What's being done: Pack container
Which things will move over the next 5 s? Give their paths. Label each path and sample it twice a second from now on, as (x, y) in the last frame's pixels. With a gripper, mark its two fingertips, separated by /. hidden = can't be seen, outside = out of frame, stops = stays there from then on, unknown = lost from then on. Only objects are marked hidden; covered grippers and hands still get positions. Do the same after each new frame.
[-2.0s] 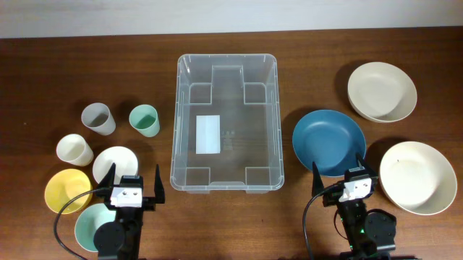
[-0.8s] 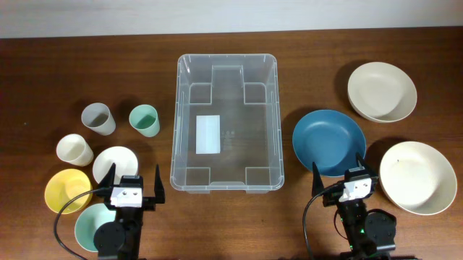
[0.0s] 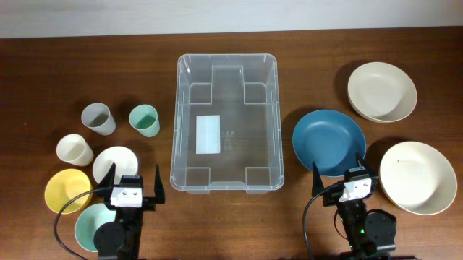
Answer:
robot's left gripper: (114, 164)/(156, 165) (115, 164)/(156, 165) (115, 164)/(156, 165) (115, 164)/(156, 165) (102, 153)/(146, 150) (102, 126)/(145, 122) (106, 125)/(147, 121) stops
robot's right gripper: (314, 162)/(353, 155) (314, 162)/(353, 155) (314, 162)/(353, 155) (315, 162)/(353, 156) (330, 143)/(372, 143) (329, 120)/(370, 121) (356, 119)/(386, 134) (340, 130)/(367, 141) (337, 134)/(362, 143) (340, 144)/(354, 149) (345, 147)/(349, 148)

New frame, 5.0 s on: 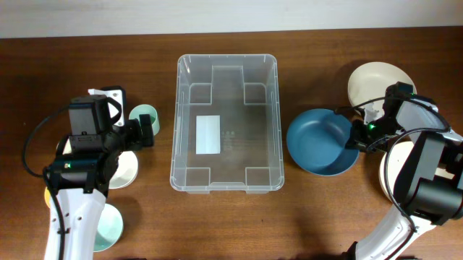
blue bowl: (323, 142) (323, 131) (320, 103) (247, 71) (224, 96) (230, 109) stops
beige large bowl: (382, 92) (382, 92) (382, 92) (382, 92) (382, 92) (382, 92) (382, 92) (382, 92) (382, 92) (386, 92) (393, 102)
robot's right gripper: (345, 147)/(349, 148) (346, 148)/(346, 148) (369, 107)/(369, 107) (283, 64)/(283, 64) (255, 94)/(255, 94) (253, 102)/(264, 101) (301, 35)/(335, 29) (341, 90)/(374, 89) (344, 107)/(374, 108) (351, 104)/(365, 105) (358, 103)/(358, 103)

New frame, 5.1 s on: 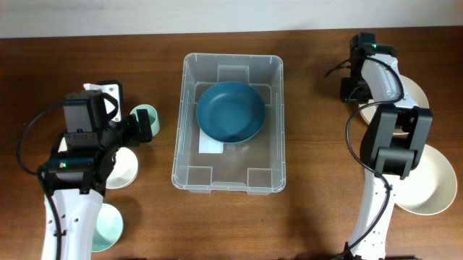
beige large bowl: (394, 105) (393, 74) (314, 42) (251, 67) (238, 99) (238, 109) stops
robot's left gripper: (103, 119)/(145, 115) (103, 119)/(145, 115) (103, 119)/(145, 115) (103, 121)/(145, 116) (103, 122)/(145, 118) (103, 122)/(145, 118) (103, 122)/(145, 118) (103, 122)/(145, 118) (103, 122)/(145, 118) (70, 134)/(112, 121) (45, 147)/(84, 126)
robot's right gripper: (358, 103)/(358, 103) (357, 80)/(357, 80) (275, 58)/(275, 58) (214, 107)/(214, 107) (214, 117)/(215, 115) (213, 114)/(219, 106) (354, 52)/(381, 60) (400, 105)/(423, 123) (375, 146)/(395, 163) (378, 158)/(386, 165) (381, 159)/(381, 159)

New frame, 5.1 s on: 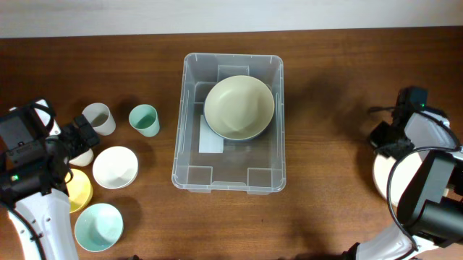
cream large bowl: (412, 174) (397, 146) (392, 142) (392, 142) (392, 142) (396, 143) (397, 140) (368, 98) (285, 52) (249, 69) (241, 88)
robot's right gripper: (379, 152)/(379, 152) (331, 74)/(331, 74) (334, 73)/(339, 73) (343, 95)/(380, 105) (338, 129)/(370, 140) (351, 133)/(363, 137) (363, 137)/(363, 137) (347, 86)/(348, 86) (248, 92)/(248, 92) (229, 111)/(229, 111) (227, 120)/(232, 108)

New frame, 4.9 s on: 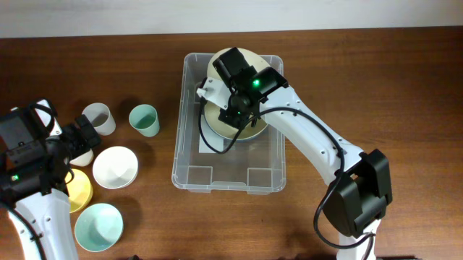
cream large bowl: (242, 79) (238, 107) stops
robot's left gripper: (48, 146)/(87, 126) (49, 146)/(87, 126) (49, 146)/(87, 126) (49, 146)/(87, 126) (49, 146)/(87, 126) (49, 146)/(87, 126) (49, 146)/(87, 126) (58, 141)/(98, 124) (76, 120)/(118, 111) (97, 85)/(137, 84) (119, 96)/(154, 100)
robot's right gripper: (228, 115)/(230, 109) (226, 122)/(232, 107) (234, 105)/(243, 94) (312, 63)/(327, 62) (288, 89)/(300, 88) (280, 86)/(290, 86) (305, 78)/(331, 81) (336, 88)/(375, 98) (350, 129)/(394, 142) (336, 158)/(377, 168) (336, 157)/(376, 167)

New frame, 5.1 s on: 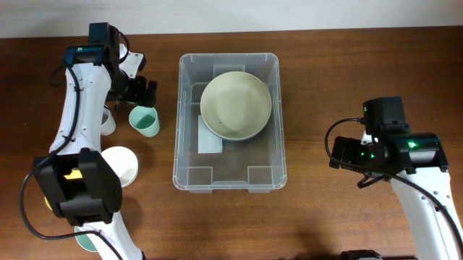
green cup: (145, 121) (145, 121) (145, 121) (145, 121) (147, 120) (149, 117) (181, 111) (232, 108) (223, 146) (239, 150) (259, 167)
robot's left gripper: (120, 95)/(154, 100) (120, 99)/(154, 103) (117, 109)/(150, 111) (121, 112)/(152, 113) (137, 118)/(147, 118) (142, 119)/(142, 119) (139, 83)/(140, 83) (224, 106)/(225, 107) (205, 145)/(206, 146) (235, 145)/(235, 145) (249, 161)/(250, 161)
robot's right gripper: (336, 157)/(376, 167) (336, 157)/(376, 167) (336, 157)/(377, 168) (336, 157)/(377, 168) (336, 157)/(377, 168) (336, 157)/(377, 168) (336, 157)/(377, 168) (360, 157)/(399, 174) stops

